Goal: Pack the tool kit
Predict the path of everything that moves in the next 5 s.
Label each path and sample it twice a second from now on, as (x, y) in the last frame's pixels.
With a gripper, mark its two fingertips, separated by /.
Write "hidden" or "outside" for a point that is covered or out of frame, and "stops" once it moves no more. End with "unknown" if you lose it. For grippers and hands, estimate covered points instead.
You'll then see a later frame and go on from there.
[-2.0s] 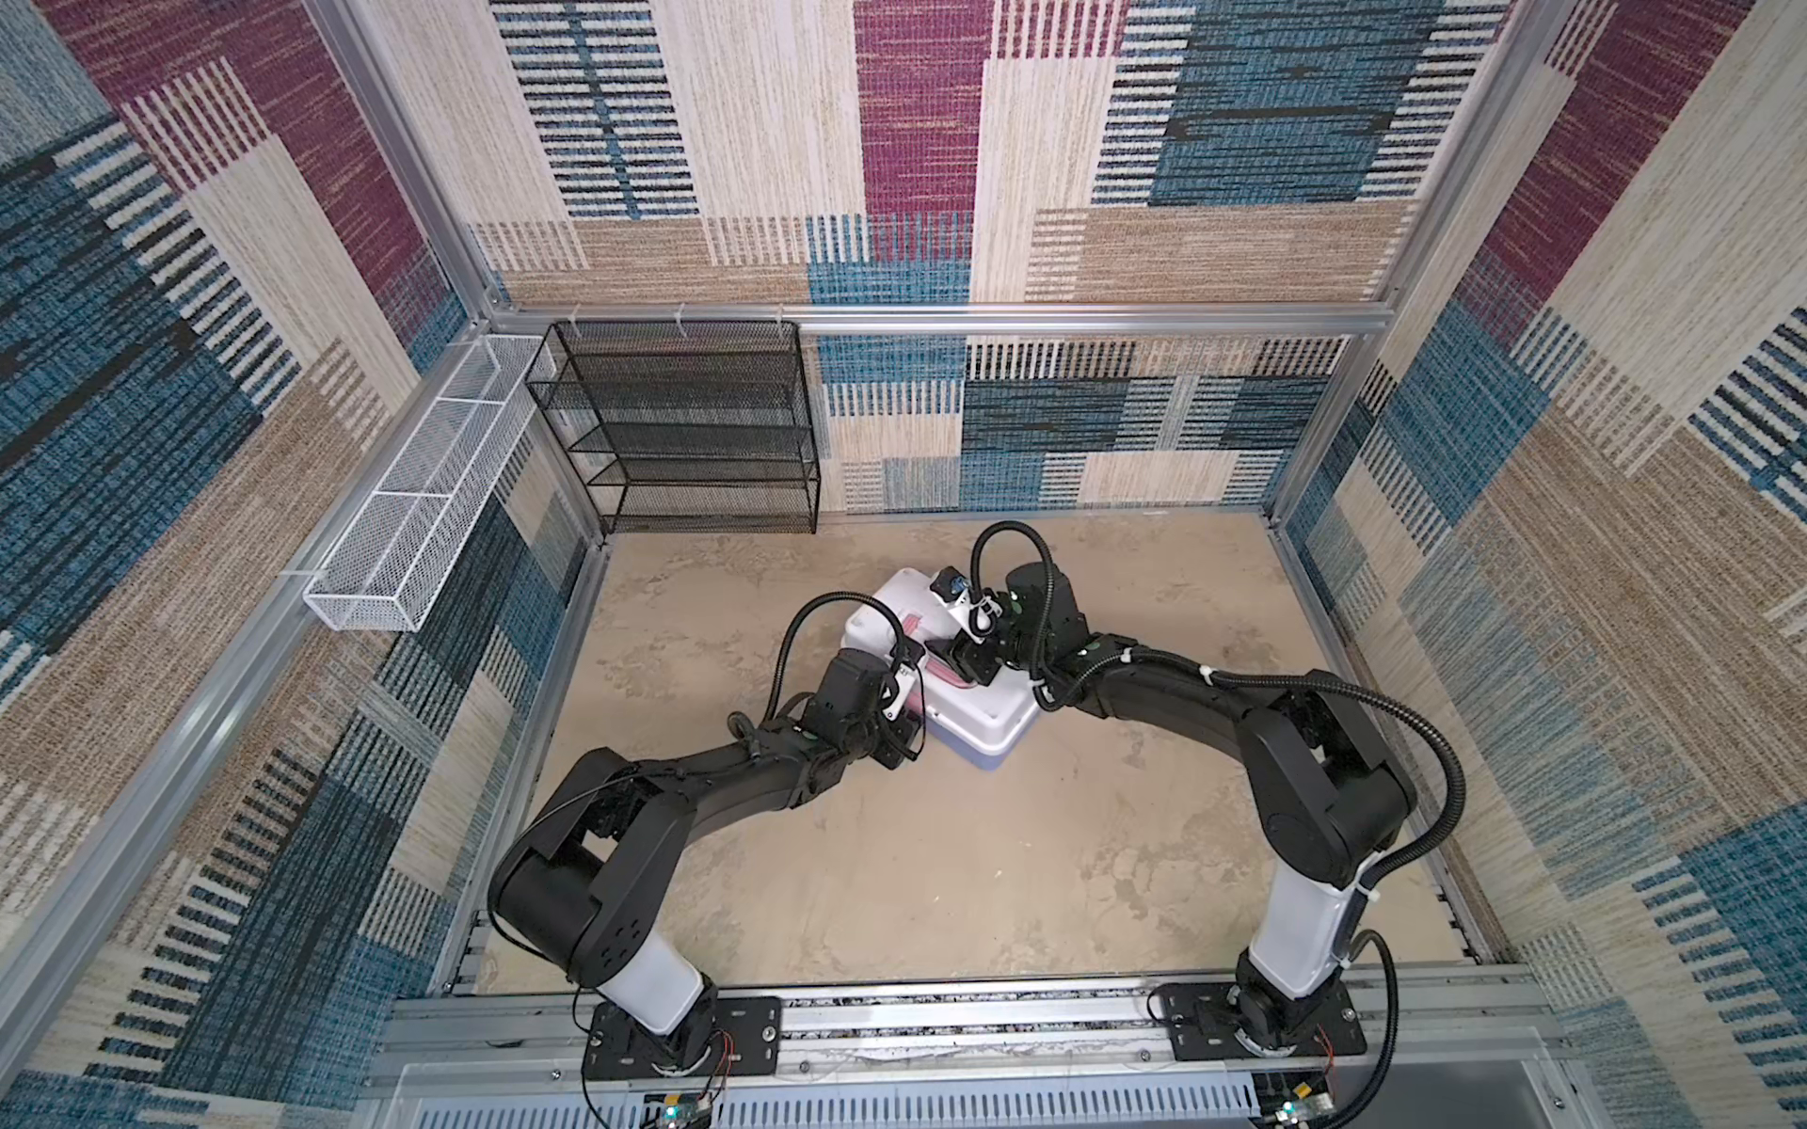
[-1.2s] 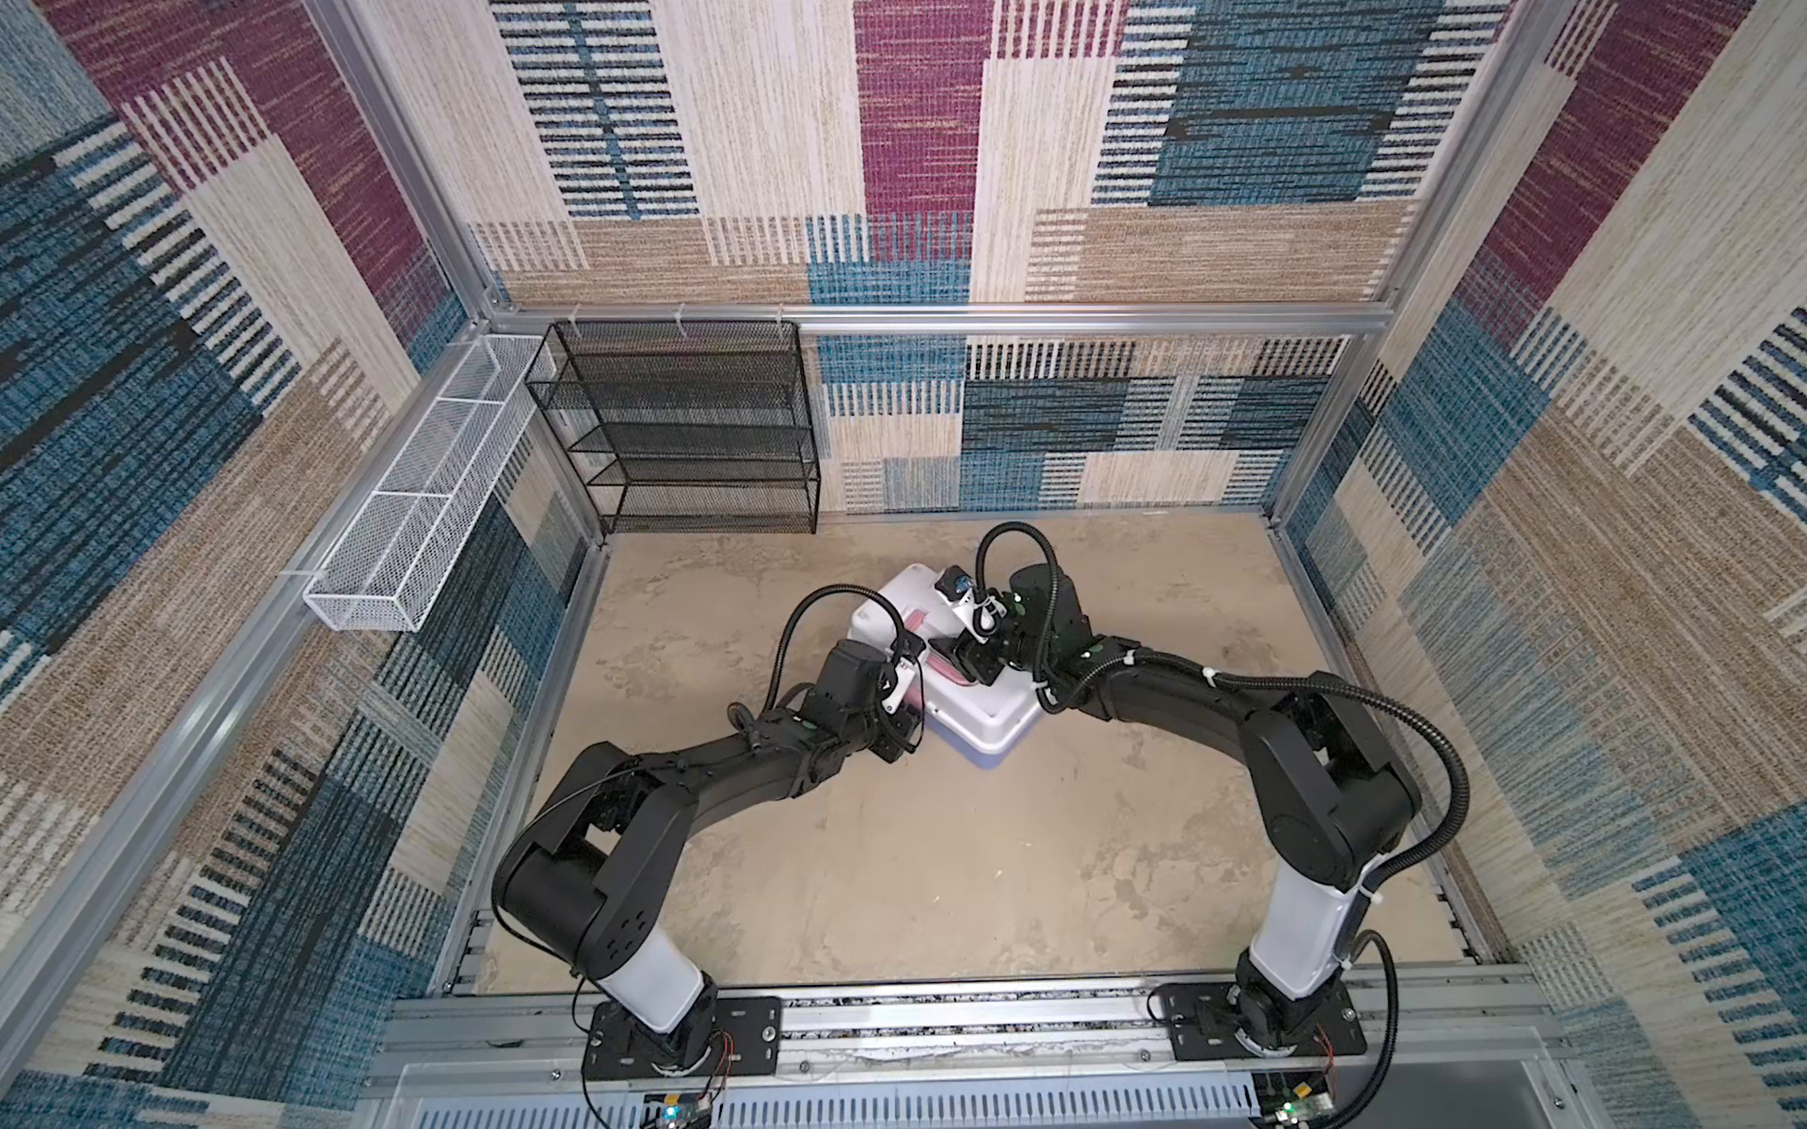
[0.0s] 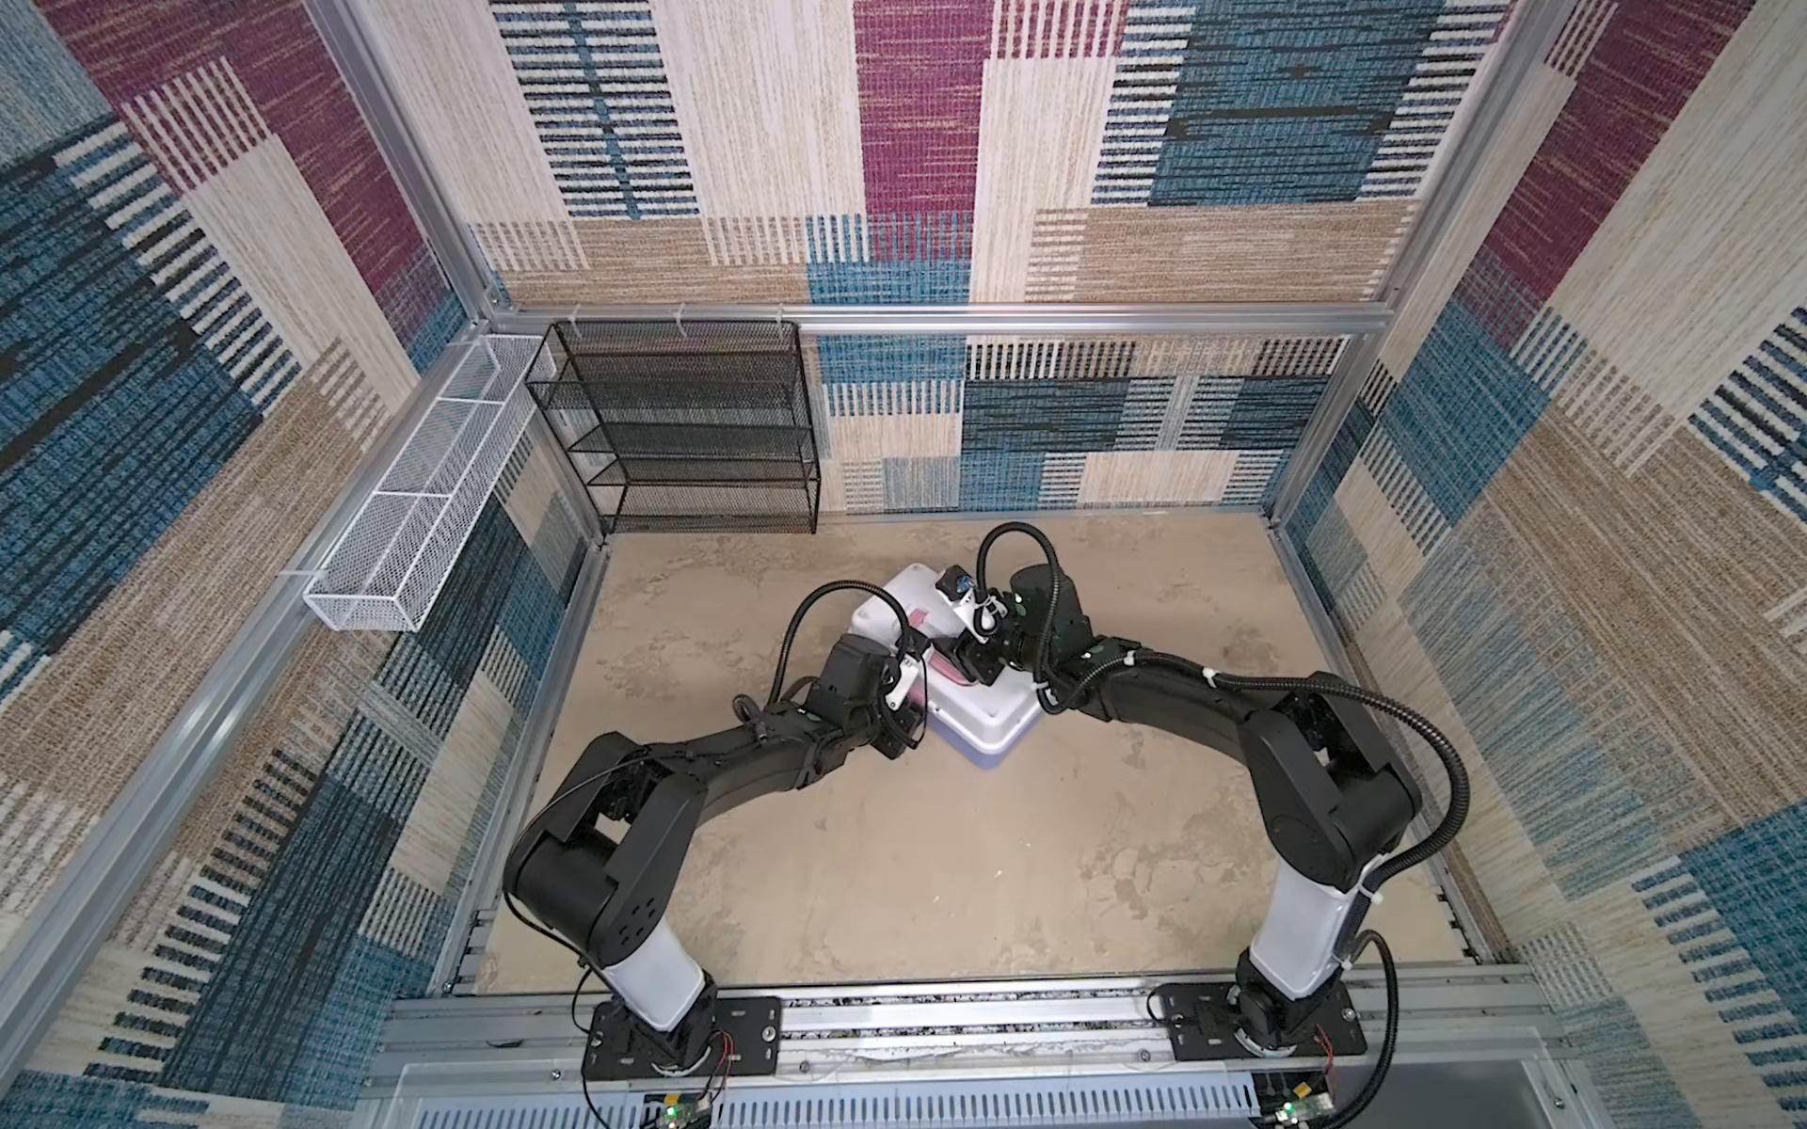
robot's left gripper: (895, 692)/(922, 712) (898, 689)/(924, 708) (883, 686)/(919, 710) (874, 684)/(906, 701) (871, 682)/(904, 698) (857, 688)/(895, 704) (832, 701)/(881, 717) (809, 694)/(868, 709) (776, 692)/(841, 705) (703, 692)/(772, 694) (666, 695)/(729, 689)
robot's right gripper: (935, 655)/(959, 622) (938, 653)/(963, 621) (937, 652)/(962, 620) (935, 650)/(960, 619) (937, 653)/(964, 619) (934, 645)/(967, 613) (961, 637)/(1001, 608) (1097, 631)/(1170, 614) (1181, 665)/(1259, 673) (1175, 656)/(1249, 662) (1173, 655)/(1247, 662)

